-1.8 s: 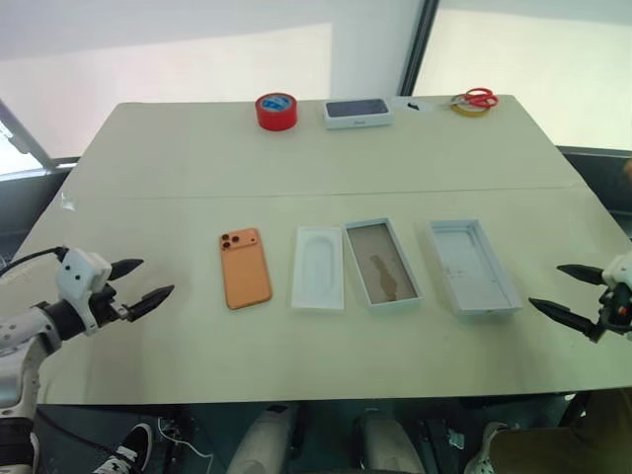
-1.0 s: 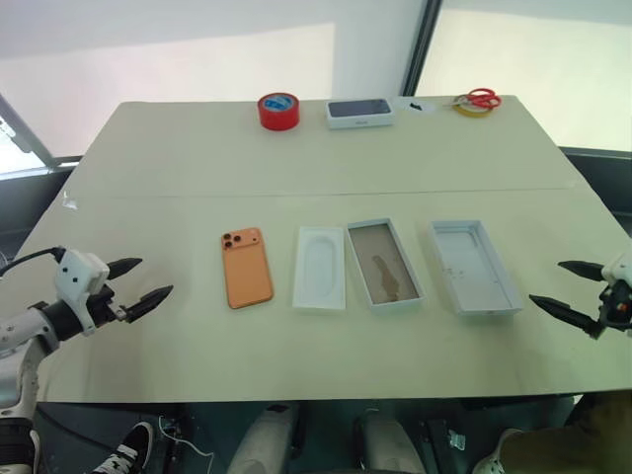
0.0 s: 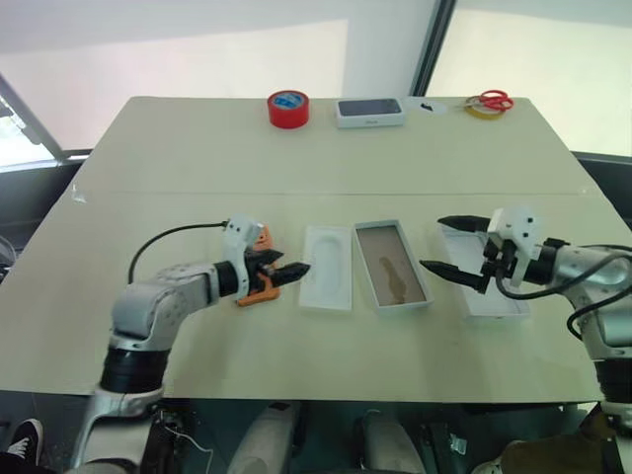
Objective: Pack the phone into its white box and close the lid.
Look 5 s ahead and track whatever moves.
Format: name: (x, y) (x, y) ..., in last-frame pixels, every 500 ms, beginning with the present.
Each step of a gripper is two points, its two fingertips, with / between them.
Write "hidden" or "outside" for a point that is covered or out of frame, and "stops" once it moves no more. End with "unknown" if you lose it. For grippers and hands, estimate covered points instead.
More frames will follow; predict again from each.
white insert tray: (327, 268) (327, 268) (322, 254) (318, 240) (318, 229) (326, 227) (342, 235) (359, 246) (358, 252) (359, 258) (355, 262)
white box base with brown interior: (392, 266) (392, 266) (392, 266) (391, 266) (380, 260) (363, 253) (361, 256) (361, 256) (359, 256) (359, 261) (355, 265)
left gripper: (284, 254)/(311, 266) (329, 263)/(324, 268) (317, 252)/(312, 257) (306, 241)/(301, 246) (301, 232)/(297, 238) (308, 231)/(304, 238) (324, 238)/(320, 245) (346, 241)/(340, 249) (326, 236)/(335, 245) (276, 238)/(293, 254) (229, 252)/(247, 262)
right gripper: (437, 220)/(419, 261) (436, 224)/(419, 266) (419, 253)/(410, 289) (402, 281)/(400, 312) (378, 294)/(379, 314) (372, 273)/(368, 289) (398, 249)/(394, 278) (411, 244)/(403, 272) (379, 236)/(374, 250) (353, 263)/(352, 267) (332, 242)/(332, 245)

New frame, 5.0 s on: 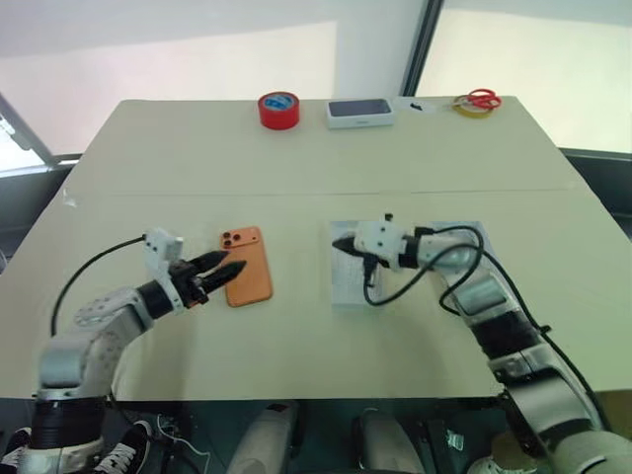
orange phone: (247, 267) (247, 267) (247, 267) (248, 260) (246, 260) (258, 246) (264, 244) (267, 244) (273, 234) (283, 229) (298, 235)
white insert tray: (355, 262) (353, 262) (353, 262) (353, 262) (353, 262) (353, 262) (353, 262) (353, 261) (333, 252) (313, 246) (313, 246)
white box base with brown interior: (355, 265) (353, 265) (353, 265) (353, 265) (353, 265) (353, 265) (353, 265) (353, 264) (333, 255) (313, 249) (313, 249)
left gripper: (229, 252)/(247, 262) (219, 262)/(216, 269) (239, 257)/(228, 269) (252, 260)/(244, 268) (255, 264)/(249, 271) (267, 249)/(262, 257) (272, 248)/(267, 255) (275, 247)/(270, 255) (282, 238)/(276, 246) (292, 231)/(286, 239) (306, 232)/(299, 240)
right gripper: (332, 242)/(332, 245) (275, 246)/(275, 250) (270, 257)/(270, 261) (270, 257)/(270, 261) (271, 257)/(271, 261) (323, 275)/(327, 316) (336, 285)/(338, 317) (342, 295)/(343, 310) (321, 289)/(321, 295) (311, 270)/(309, 286) (334, 250)/(329, 277)

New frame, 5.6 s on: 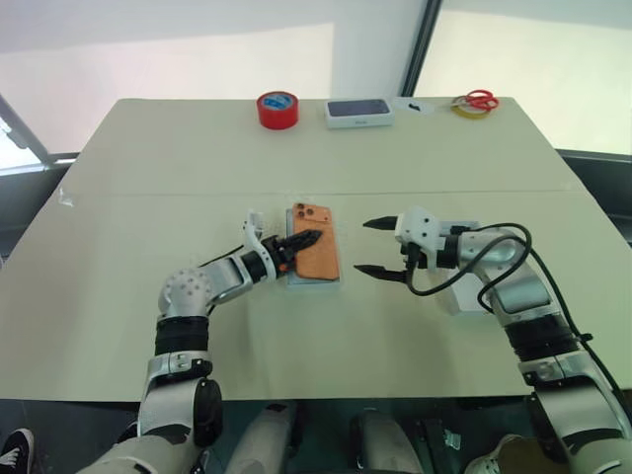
orange phone: (315, 242) (315, 242) (313, 245) (321, 247) (361, 256) (389, 263) (388, 262) stops
white box base with brown interior: (313, 249) (313, 249) (313, 249) (322, 250) (362, 259) (389, 266) stops
white box lid with phone picture: (471, 268) (471, 268) (471, 268) (476, 269) (488, 275) (487, 274) (485, 273) (482, 272) (482, 271) (482, 271) (487, 271)
left gripper: (322, 232)/(315, 241) (313, 232)/(305, 243) (263, 230)/(256, 238) (288, 246)/(285, 251) (335, 257)/(332, 261) (361, 264)/(357, 267) (359, 263)/(355, 267) (357, 263)/(354, 266) (353, 255)/(350, 259) (348, 254)/(345, 258) (298, 241)/(311, 266)
right gripper: (362, 225)/(354, 267) (360, 224)/(351, 266) (359, 230)/(353, 253) (351, 246)/(350, 253) (390, 267)/(390, 271) (416, 273)/(416, 277) (415, 267)/(415, 271) (413, 260)/(414, 264) (415, 274)/(415, 278) (417, 265)/(417, 268) (446, 265)/(437, 264)

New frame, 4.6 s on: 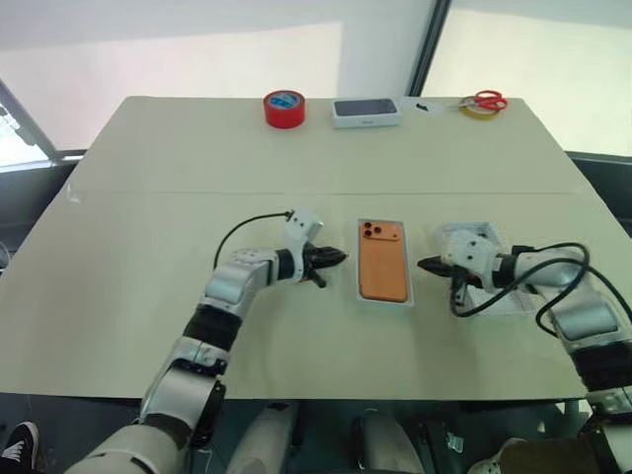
white box lid with phone picture: (482, 271) (489, 272) (485, 271) (479, 271) (459, 267) (410, 260) (360, 253) (336, 249) (373, 248) (381, 258) (382, 258)
left gripper: (348, 255)/(345, 258) (285, 238)/(303, 269) (264, 244)/(275, 288) (268, 249)/(279, 296) (273, 250)/(285, 295) (288, 250)/(295, 279) (304, 250)/(306, 263) (322, 250)/(321, 254) (373, 245)/(371, 249) (332, 250)/(330, 254) (353, 259)/(350, 263)
right gripper: (418, 262)/(418, 265) (453, 266)/(441, 264) (475, 276)/(442, 295) (455, 276)/(440, 287) (431, 271)/(428, 276) (387, 261)/(384, 262) (343, 250)/(340, 248) (326, 240)/(323, 236) (383, 239)/(380, 234) (421, 238)/(416, 232) (417, 239)/(414, 235)

